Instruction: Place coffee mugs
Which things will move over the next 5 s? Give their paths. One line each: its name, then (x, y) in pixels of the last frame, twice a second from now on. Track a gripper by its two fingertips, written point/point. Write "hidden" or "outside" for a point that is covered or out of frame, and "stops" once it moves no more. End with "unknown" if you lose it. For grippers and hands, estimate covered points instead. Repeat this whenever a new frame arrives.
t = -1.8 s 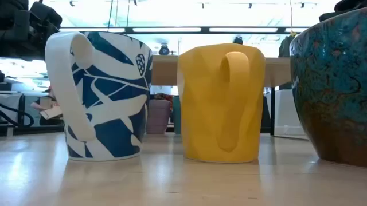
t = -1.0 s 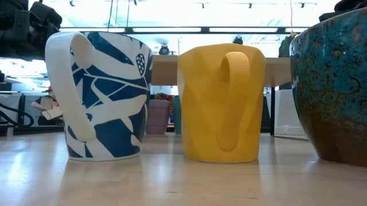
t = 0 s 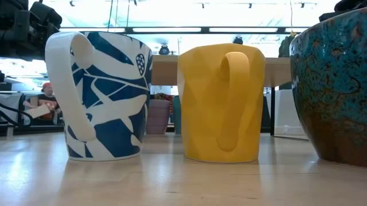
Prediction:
robot's left gripper: (99, 55)/(94, 50) (99, 52)/(94, 47) (100, 50)/(94, 43) (101, 54)/(100, 47) (100, 61)/(102, 55) (98, 70)/(102, 66) (104, 78)/(106, 76) (111, 85)/(107, 87) (120, 90)/(109, 92) (121, 97)/(110, 98) (120, 109)/(112, 109)
robot's right gripper: (323, 10)/(322, 11) (323, 10)/(322, 11) (323, 10)/(322, 11) outside outside outside outside outside stops

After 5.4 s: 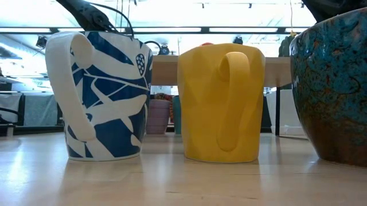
light blue mug: hidden hidden hidden hidden (169, 34) (195, 36) (204, 37) (205, 47) (209, 47) stops
robot's left gripper: (119, 108)/(113, 109) (111, 108)/(110, 108) (116, 84)/(115, 84) (145, 45)/(144, 45) (163, 18)/(162, 18) (194, 29)/(193, 29) (200, 29)/(199, 28) (201, 41)/(200, 40) (211, 32)/(207, 29) (188, 29)/(185, 23) (172, 23)/(168, 16)

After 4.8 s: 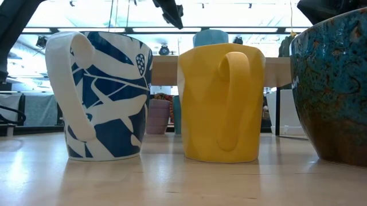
light blue mug: (210, 48) (210, 48) (210, 48) (210, 48) (213, 49) (220, 48) (225, 48) (236, 48) (249, 48) (256, 48) (261, 49)
robot's left gripper: (179, 27)/(176, 19) (164, 26)/(162, 21) (176, 50)/(176, 44) (186, 67)/(188, 61) (199, 67)/(204, 61) (205, 68)/(210, 62) (210, 59)/(214, 53) (220, 61)/(227, 54) (234, 63)/(241, 58) (241, 59)/(249, 54) (242, 59)/(251, 54)

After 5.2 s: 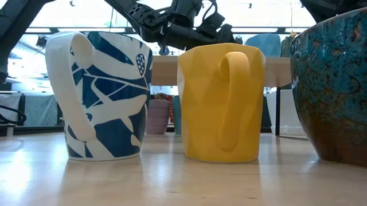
light blue mug: (263, 50) (265, 50) (267, 50) (267, 50) (267, 50) (267, 50) (267, 50) (270, 49) stops
robot's left gripper: (241, 59)/(250, 54) (239, 61)/(246, 57) (235, 54)/(243, 54) (232, 58)/(241, 60) (231, 56)/(240, 55) (233, 63)/(242, 62) (235, 59)/(245, 56) (237, 58)/(247, 56) (235, 72)/(241, 67) (239, 65)/(242, 61) (240, 62)/(245, 58)
robot's right gripper: outside outside outside outside outside outside outside outside outside (289, 13)/(289, 14) (272, 30)/(271, 31)

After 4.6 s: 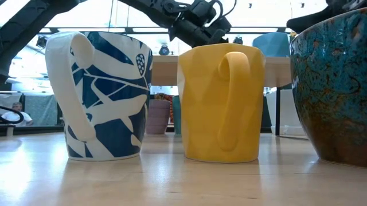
robot's left gripper: (239, 66)/(242, 63) (239, 60)/(245, 58) (240, 55)/(247, 53) (238, 55)/(245, 53) (215, 63)/(219, 60) (190, 80)/(193, 77) (173, 88)/(173, 86) (160, 89)/(162, 86) (160, 89)/(161, 86) (151, 106)/(150, 103) (154, 105)/(153, 104)
robot's right gripper: (286, 17)/(286, 18) (270, 30)/(270, 31) (265, 37)/(265, 37) (264, 36)/(264, 37) (269, 19)/(269, 19) outside outside (276, 19)/(276, 19) (281, 24)/(281, 24) stops

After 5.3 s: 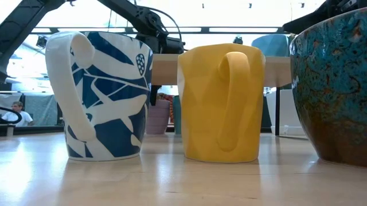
purple ribbed mug: (157, 117) (155, 100) (164, 79) (190, 50) (216, 27) (224, 25) (220, 38) (216, 47) (218, 47) (222, 47) (232, 46)
robot's left gripper: (153, 105)/(153, 105) (153, 96)/(153, 96) (159, 68)/(159, 68) (184, 43)/(184, 43) (203, 18)/(203, 18) (207, 15)/(207, 15) (211, 33)/(211, 33) (209, 39)/(209, 39) (211, 39)/(210, 39) (216, 38)/(213, 36) (224, 33)/(221, 30)
robot's right gripper: (282, 21)/(282, 22) (282, 19)/(282, 20) (282, 19)/(282, 20) (282, 19)/(282, 19) (287, 12)/(287, 12) outside outside stops

